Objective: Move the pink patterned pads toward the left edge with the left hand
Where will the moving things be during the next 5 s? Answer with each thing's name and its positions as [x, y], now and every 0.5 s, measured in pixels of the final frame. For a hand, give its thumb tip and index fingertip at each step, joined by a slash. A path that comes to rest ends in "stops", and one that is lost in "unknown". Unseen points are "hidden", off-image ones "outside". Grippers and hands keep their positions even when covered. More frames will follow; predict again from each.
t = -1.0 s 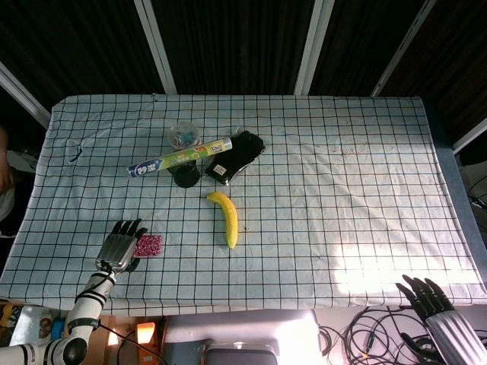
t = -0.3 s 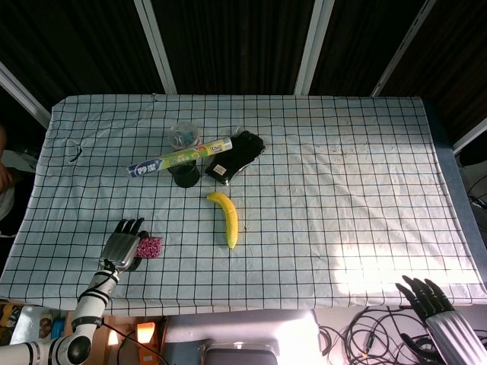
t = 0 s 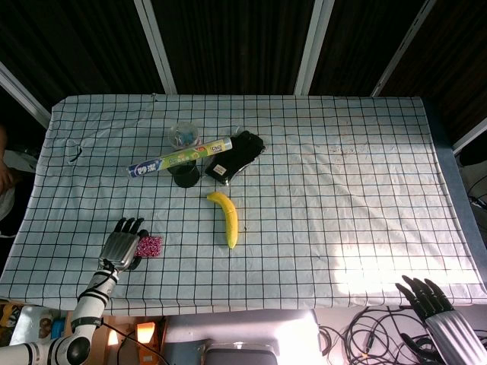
pink patterned pad: [147, 246] [136, 243] [105, 241] stops
pink patterned pad: hidden [146, 246] [146, 246] [146, 246] [146, 246] [146, 246] [146, 246] [145, 246] [142, 244] [123, 258] [116, 268]
left robot hand: [142, 256]/[148, 234] [129, 254]/[135, 231] [100, 253]/[105, 230] [106, 255]/[109, 219] [137, 262]/[147, 228] [142, 259]/[151, 232] [143, 259]/[151, 235] [142, 257]/[148, 235] [138, 256]/[145, 233] [118, 269]/[126, 246] [109, 281]/[116, 254]

